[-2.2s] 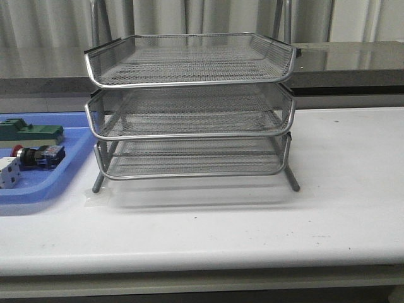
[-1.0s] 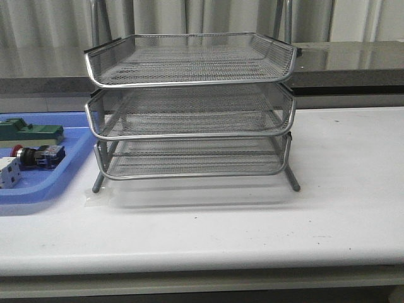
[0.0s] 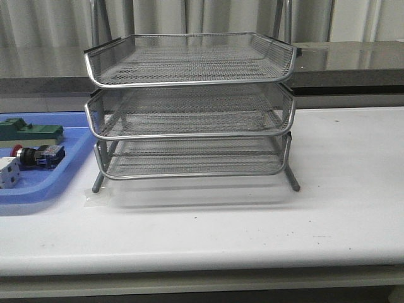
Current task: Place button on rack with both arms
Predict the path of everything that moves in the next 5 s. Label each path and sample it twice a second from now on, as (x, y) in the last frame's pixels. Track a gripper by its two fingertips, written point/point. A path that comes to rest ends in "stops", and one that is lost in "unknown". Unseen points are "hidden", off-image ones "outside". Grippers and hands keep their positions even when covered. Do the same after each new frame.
silver mesh tray: (191, 112) (191, 112) (191, 112) (191, 112) (191, 114) (189, 127) (187, 139) (187, 148) stops
robot's right gripper: outside (347, 84)/(374, 108) (296, 96)/(315, 118) (265, 115)/(281, 137) (261, 128)/(266, 136) (261, 140)/(266, 147) (284, 178)/(290, 188) (289, 173)/(309, 197) (321, 199)/(356, 226) outside outside

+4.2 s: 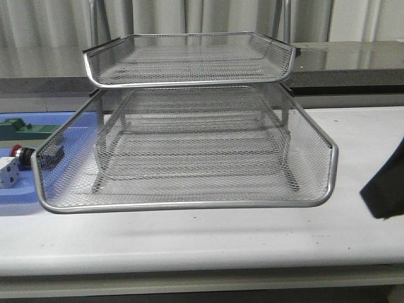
robot's left gripper: outside outside outside outside outside outside outside outside outside outside outside/(15, 101)
robot's right gripper: (371, 214)/outside outside outside outside stops

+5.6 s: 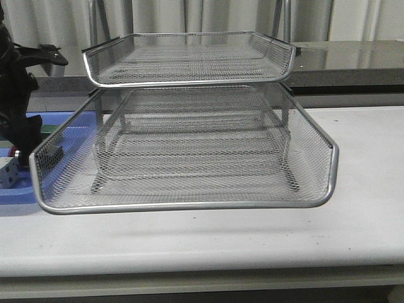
red-capped push button: (38, 157) (38, 157) (40, 155) (42, 120) (22, 49) hidden (163, 36) (171, 82) (180, 131) (182, 140) (182, 143)
robot's left gripper: (24, 135)/(36, 156) (42, 153)/(51, 175) (50, 161)/(54, 172) (55, 130)/(62, 138) (24, 54)/(35, 60) outside (170, 13)/(182, 12) (190, 83)/(199, 92) (196, 135)/(205, 146) (192, 133)/(207, 152) (194, 78)/(213, 92)

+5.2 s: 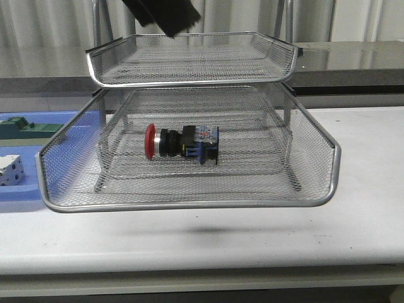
robot's left gripper: (165, 24)/(185, 31) outside outside outside outside outside outside stops
robot's right gripper: outside outside outside outside outside outside outside outside outside (373, 229)/(373, 229) (288, 274)/(288, 274)

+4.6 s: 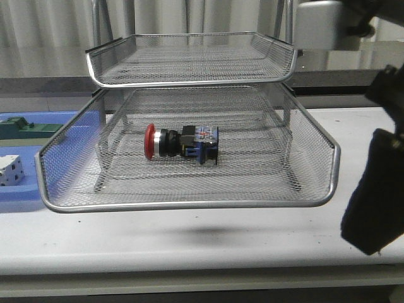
silver mesh tray: (189, 150) (189, 150) (192, 142) (192, 124) (193, 115) stops
red-capped push button: (182, 143) (182, 143) (187, 137) (189, 117) (189, 107) stops
robot's right gripper: (357, 245)/(357, 245) (278, 269)/(278, 269) (246, 235)/(246, 235) (217, 195)/(217, 195) (222, 166)/(222, 166) (216, 136)/(216, 136) (299, 60)/(299, 60) outside outside outside outside

